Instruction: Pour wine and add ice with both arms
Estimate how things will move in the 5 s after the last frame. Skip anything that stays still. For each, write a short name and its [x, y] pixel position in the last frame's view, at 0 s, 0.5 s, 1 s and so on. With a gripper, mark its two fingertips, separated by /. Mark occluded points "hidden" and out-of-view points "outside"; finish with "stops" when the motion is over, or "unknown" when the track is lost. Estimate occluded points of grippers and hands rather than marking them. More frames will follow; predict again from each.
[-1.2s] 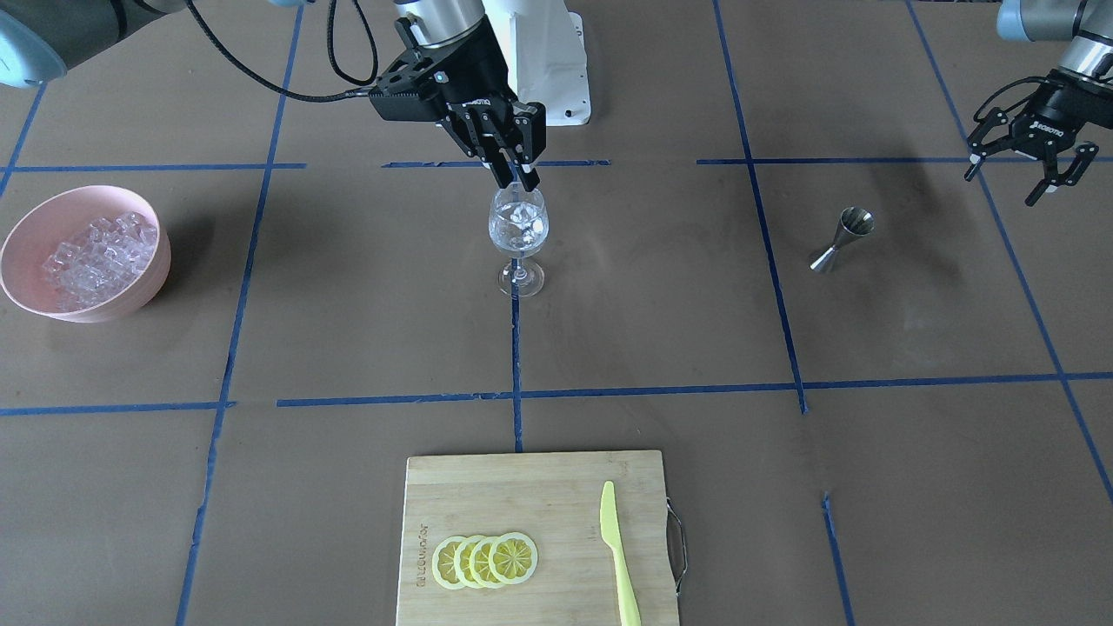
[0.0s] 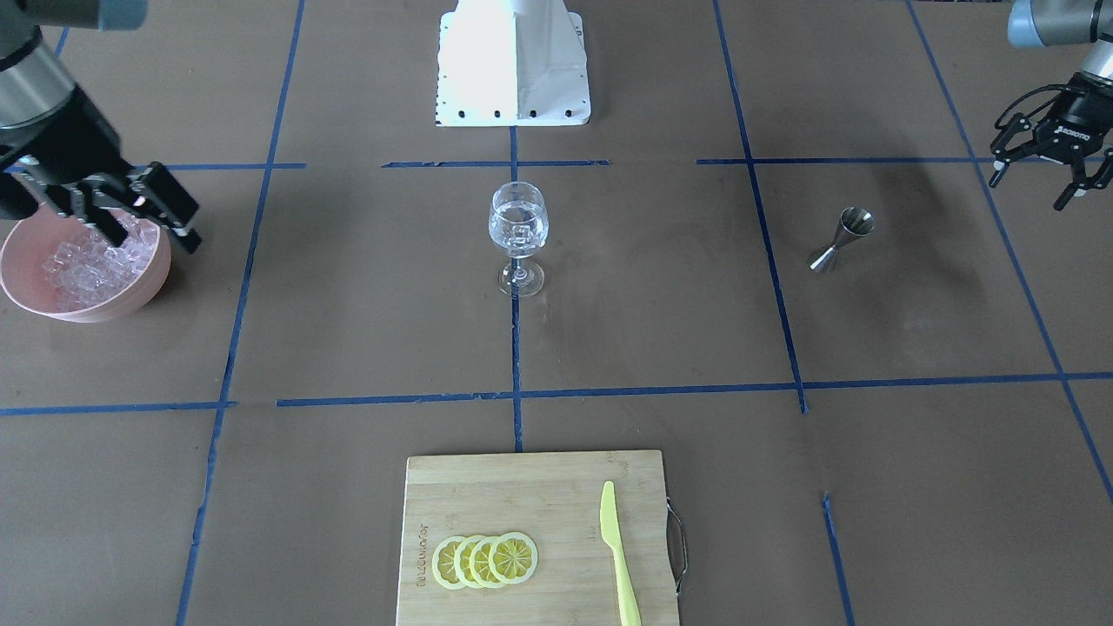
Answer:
robot's left gripper: [1057, 209]/[996, 188] outside/[1054, 216] outside/[1063, 223] outside outside outside outside outside outside outside outside
robot's right gripper: [190, 251]/[121, 246] outside outside outside outside outside stops

